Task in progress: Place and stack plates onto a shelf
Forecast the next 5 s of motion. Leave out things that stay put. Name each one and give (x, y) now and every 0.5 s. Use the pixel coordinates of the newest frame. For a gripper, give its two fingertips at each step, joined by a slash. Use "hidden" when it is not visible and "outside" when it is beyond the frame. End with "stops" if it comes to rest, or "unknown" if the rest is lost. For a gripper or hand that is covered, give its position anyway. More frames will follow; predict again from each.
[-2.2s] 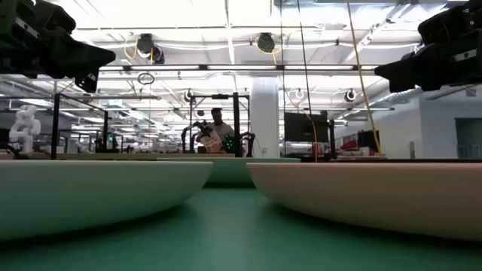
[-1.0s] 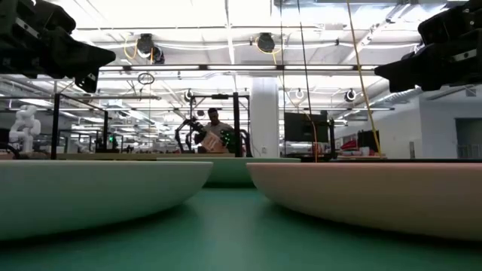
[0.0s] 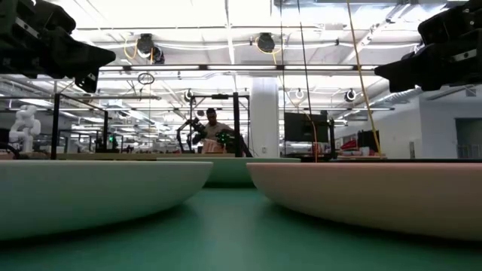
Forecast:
robot's left gripper: (113, 56)/(113, 56) (113, 56)/(113, 56) (113, 56)/(113, 56) (114, 49)/(114, 49) (123, 16)/(123, 16) outside outside outside outside outside (119, 8)/(117, 4)
robot's right gripper: (377, 80)/(377, 80) (377, 80)/(377, 80) (377, 80)/(377, 80) (377, 80)/(377, 80) (377, 80)/(377, 80) (377, 80)/(377, 80) (377, 81)/(377, 81) (375, 24)/(375, 24) outside outside (328, 33)/(328, 33)

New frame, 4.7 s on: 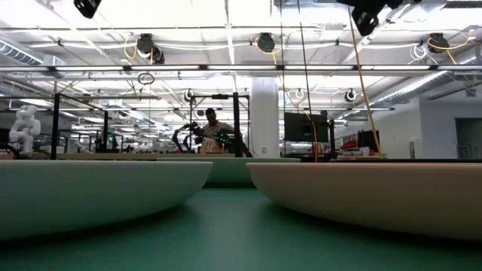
dark green plate: hidden hidden hidden hidden hidden hidden hidden hidden (51, 164) (60, 135) (78, 91)
robot's left gripper: outside (114, 25)/(112, 21) (88, 79)/(79, 73) (54, 118)/(18, 112) (53, 137)/(18, 135) (27, 173)/outside (14, 176)/outside (2, 178)/(0, 178) outside outside (34, 69)/(33, 68)
robot's right gripper: outside (321, 49)/(321, 49) (315, 75)/(315, 75) (311, 67)/(311, 67) (311, 67)/(311, 67) (311, 67)/(311, 67) (311, 67)/(311, 67) (311, 67)/(311, 67) (310, 64)/(310, 64) stops

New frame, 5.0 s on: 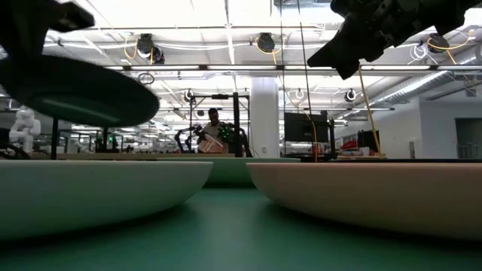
dark green plate: (78, 91) (126, 75) (150, 81) (144, 94) (132, 109) (118, 124) (108, 134) (106, 135) (103, 136) (104, 139) (105, 143)
robot's left gripper: (34, 69)/(33, 68) (94, 66)/(93, 66) (131, 79)/(130, 79) (135, 95)/(134, 95) (126, 114)/(125, 115) (118, 130)/(118, 131) (115, 132)/(115, 133) (113, 133)/(113, 134) (113, 133)/(113, 134) (113, 142)/(113, 143) (120, 141)/(120, 143)

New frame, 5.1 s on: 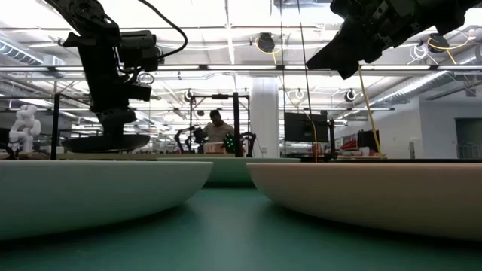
robot's left gripper: (120, 141)/(120, 143) (119, 139)/(121, 143) (125, 129)/(128, 132) (132, 108)/(134, 110) (132, 83)/(132, 83) (130, 77)/(129, 77) (129, 76)/(128, 75) (130, 75)/(129, 74) (131, 75)/(129, 74) (131, 74)/(130, 73) (134, 71)/(133, 70)
robot's right gripper: (308, 65)/(308, 65) (308, 65)/(308, 65) (306, 63)/(306, 63) (298, 43)/(298, 43) (313, 22)/(313, 22) (323, 41)/(323, 41) (349, 81)/(348, 82) (337, 92)/(334, 94) (307, 118)/(289, 115) (305, 142)/(286, 133) (299, 165)/(278, 152)

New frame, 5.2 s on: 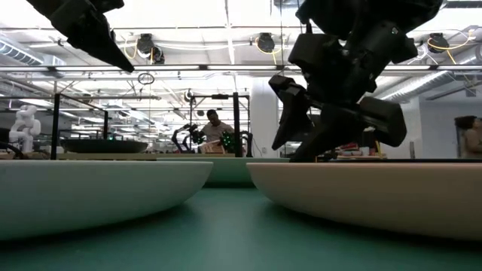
light green plate: (228, 171) (229, 168) (234, 167) (235, 158) (221, 124) (205, 80) (190, 46) (186, 48) (182, 51) (178, 59) (179, 77)
robot's left gripper: (134, 71)/(133, 70) (134, 71)/(133, 70) (134, 71)/(132, 70) (134, 71)/(132, 70) (134, 71)/(133, 70) (143, 55)/(143, 54) (132, 40)/(134, 38) (131, 41)/(133, 38) (131, 35)/(132, 33) stops
robot's right gripper: (295, 165)/(277, 153) (298, 170)/(285, 163) (290, 182)/(289, 181) (281, 173)/(281, 173) (254, 127)/(254, 127) (231, 83)/(231, 83) (209, 55)/(209, 55) (199, 45)/(199, 45) (186, 53)/(186, 53) (178, 70)/(178, 70) (180, 82)/(180, 82)

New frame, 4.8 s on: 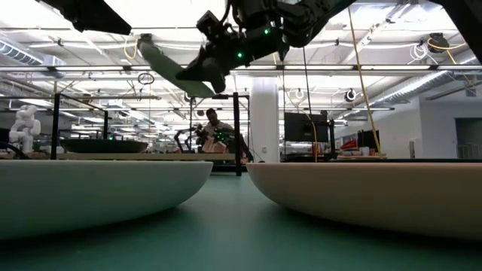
light green plate: (176, 69) (182, 88) (183, 104) (189, 122) (194, 130) (194, 136) (194, 142) stops
robot's left gripper: (131, 33)/(132, 30) (131, 33)/(132, 30) (131, 33)/(132, 30) (131, 33)/(132, 30) (131, 33)/(132, 30) (131, 32)/(132, 29) (131, 32)/(132, 29) (131, 33)/(131, 30) (131, 33)/(131, 30) (131, 33)/(131, 30) (126, 55)/(127, 54)
robot's right gripper: (178, 78)/(178, 78) (180, 91)/(180, 91) (183, 110)/(183, 110) (191, 128)/(191, 128) (195, 132)/(195, 132) (196, 146)/(196, 145) (192, 143)/(192, 139) (193, 115)/(195, 109) (206, 130)/(206, 129) (205, 135)/(205, 135) (192, 100)/(192, 100)

